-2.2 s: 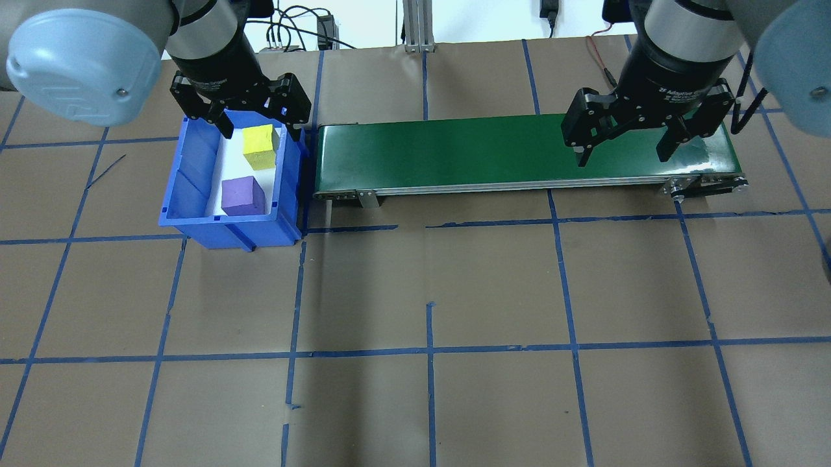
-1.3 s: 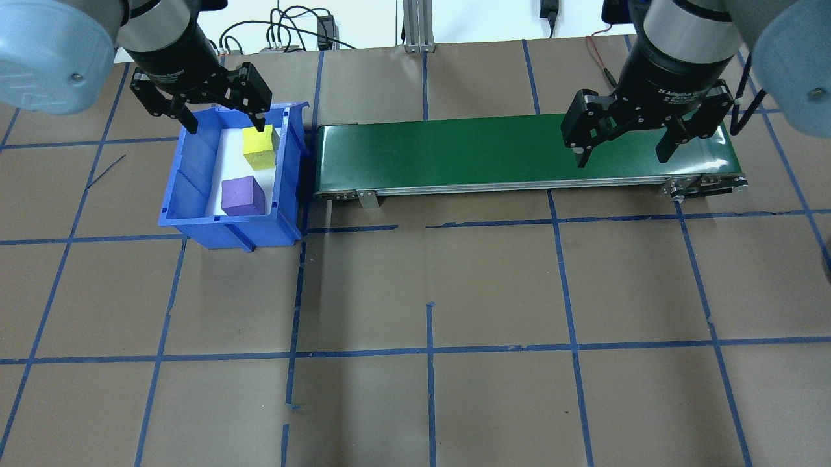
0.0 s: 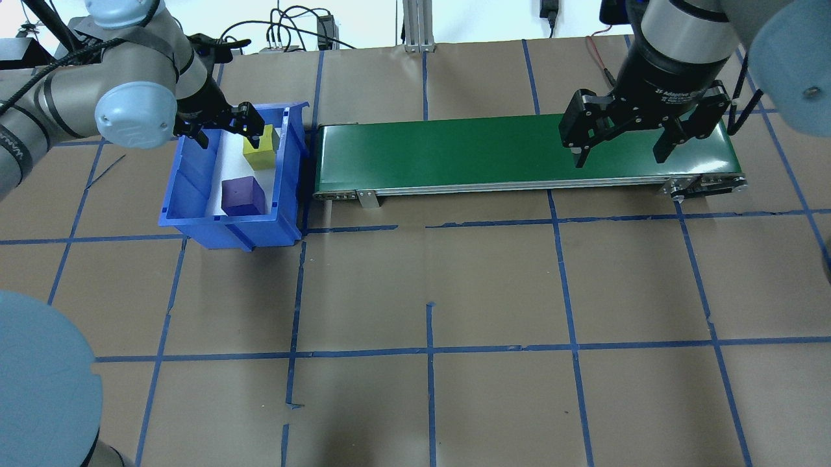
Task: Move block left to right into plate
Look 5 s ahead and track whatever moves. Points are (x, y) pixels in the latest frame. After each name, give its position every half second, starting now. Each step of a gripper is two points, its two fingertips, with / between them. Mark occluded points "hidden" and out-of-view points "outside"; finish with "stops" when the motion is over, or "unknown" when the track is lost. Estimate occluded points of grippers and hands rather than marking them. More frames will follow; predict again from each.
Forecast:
purple block: (243, 196) (243, 196) (243, 196) (243, 196) (232, 175) (227, 107) (287, 100) (324, 120) (346, 135) (368, 137) (385, 136)
robot's left gripper: (207, 144)/(255, 144) (218, 175)/(263, 175) (210, 184)/(256, 184) (231, 202)/(252, 201) (235, 190)/(243, 190) (221, 106)/(230, 106) (294, 92)/(302, 91) (320, 123)/(343, 120) (311, 136)/(356, 129) (277, 95)/(327, 92) (207, 81)/(258, 81)

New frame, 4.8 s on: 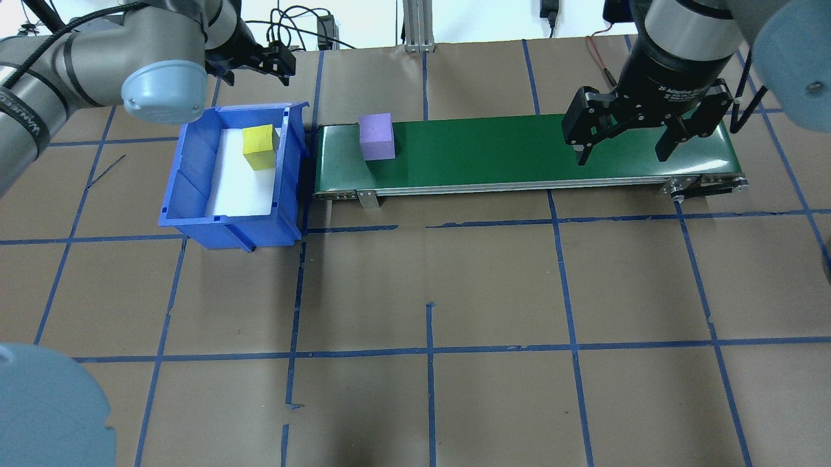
purple block: (377, 136) (393, 136) (410, 135) (427, 135) (445, 134) (461, 133) (480, 132) (497, 131) (515, 131) (533, 130) (551, 129)
yellow block: (261, 147) (261, 147) (261, 147) (261, 147) (261, 147) (259, 147) (254, 129) (246, 89) (311, 94) (333, 130) (350, 137)
robot's left gripper: (235, 80)/(286, 80) (200, 84)/(249, 83) (218, 110)/(263, 106) (231, 130)/(274, 120) (243, 137)/(272, 130) (256, 140)/(264, 138) (247, 122)/(255, 120) (236, 73)/(247, 71) (303, 76)/(315, 73) (322, 124)/(347, 118) (314, 122)/(358, 112)
robot's right gripper: (582, 159)/(657, 155) (603, 140)/(677, 139) (627, 114)/(693, 114) (663, 98)/(717, 104) (704, 111)/(754, 118) (692, 113)/(735, 119) (681, 118)/(722, 123) (675, 116)/(714, 123) stops

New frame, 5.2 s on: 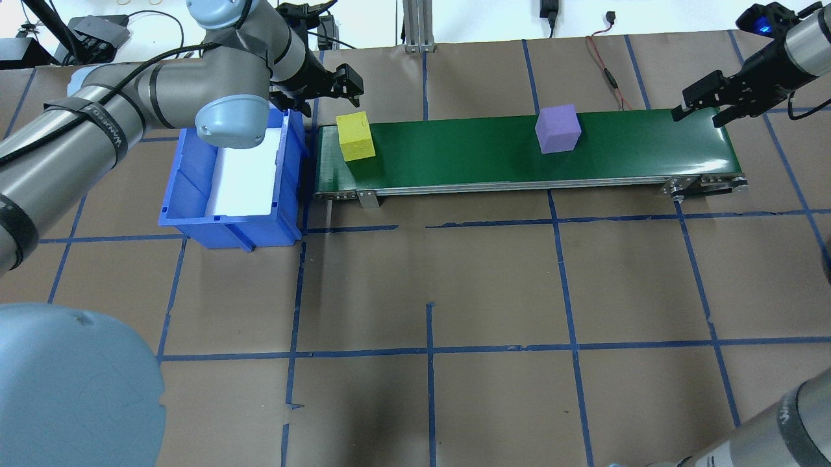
purple block: (558, 128) (577, 127) (594, 126) (612, 126) (631, 125) (650, 125) (667, 124) (685, 123) (726, 126) (791, 134) hidden
yellow block: (356, 136) (373, 135) (390, 134) (408, 134) (426, 133) (444, 132) (462, 132) (479, 131) (497, 131) (514, 130) (531, 128)
robot's left gripper: (310, 111)/(355, 101) (251, 94)/(307, 88) (212, 129)/(277, 124) (191, 138)/(258, 135) (188, 139)/(255, 136) (188, 139)/(255, 136) (189, 138)/(256, 135) (192, 139)/(259, 137) (198, 141)/(264, 139) (197, 142)/(264, 140) (191, 154)/(260, 152)
robot's right gripper: (675, 117)/(713, 123) (675, 115)/(713, 122) (677, 114)/(716, 120) (679, 112)/(719, 117) (681, 113)/(722, 116) (673, 114)/(714, 116) (657, 115)/(700, 119) (664, 125)/(690, 125) (697, 121)/(712, 119) (774, 135)/(789, 132) outside

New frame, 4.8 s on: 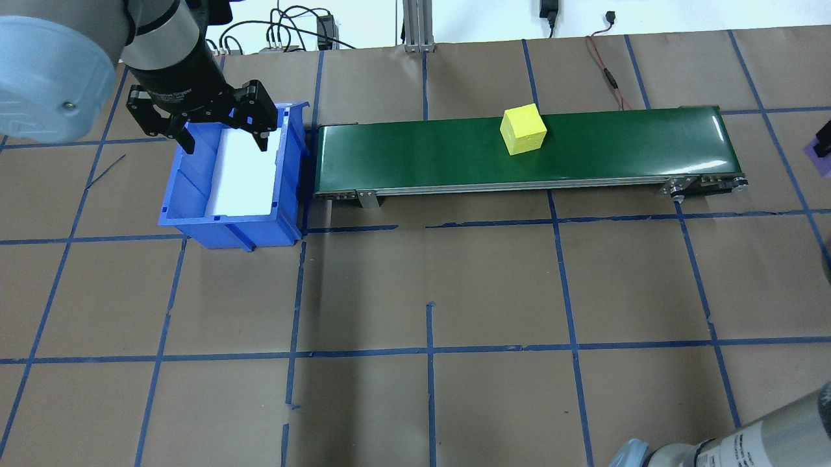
yellow block: (523, 128) (540, 128) (558, 127) (575, 126) (594, 126) (611, 125) (629, 124) (647, 123) (662, 123) (672, 121) (679, 121)
robot's left gripper: (194, 148)/(262, 145) (191, 156)/(259, 154) (189, 156)/(258, 154) (187, 157)/(255, 154) (189, 158)/(256, 155) (201, 164)/(266, 164) stops
robot's right gripper: (829, 152)/outside outside outside outside outside (751, 122)/(799, 121) (687, 106)/(729, 106) (661, 107)/(702, 108) (659, 115)/(701, 116) (656, 118)/(697, 119) (666, 128)/(676, 129)

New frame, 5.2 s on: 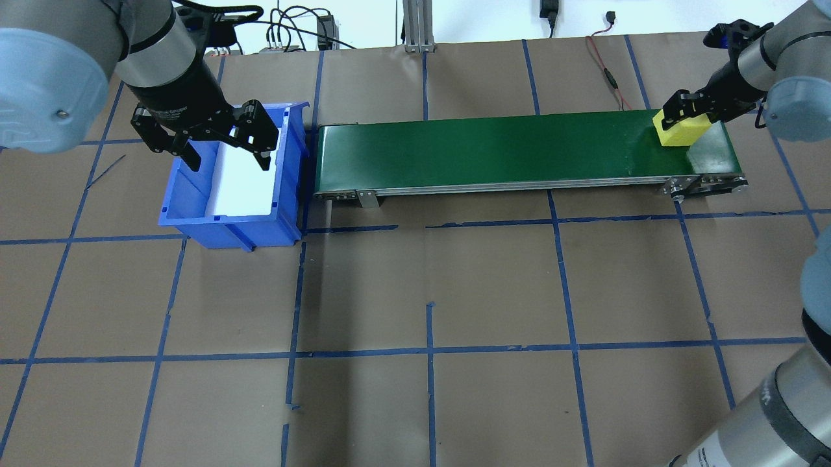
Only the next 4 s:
yellow block: (682, 122) (727, 121) hidden hidden hidden hidden hidden hidden hidden
robot's right gripper: (673, 127)/(680, 128) (731, 128)/(739, 127) outside outside outside outside outside outside (717, 166)/(782, 167)

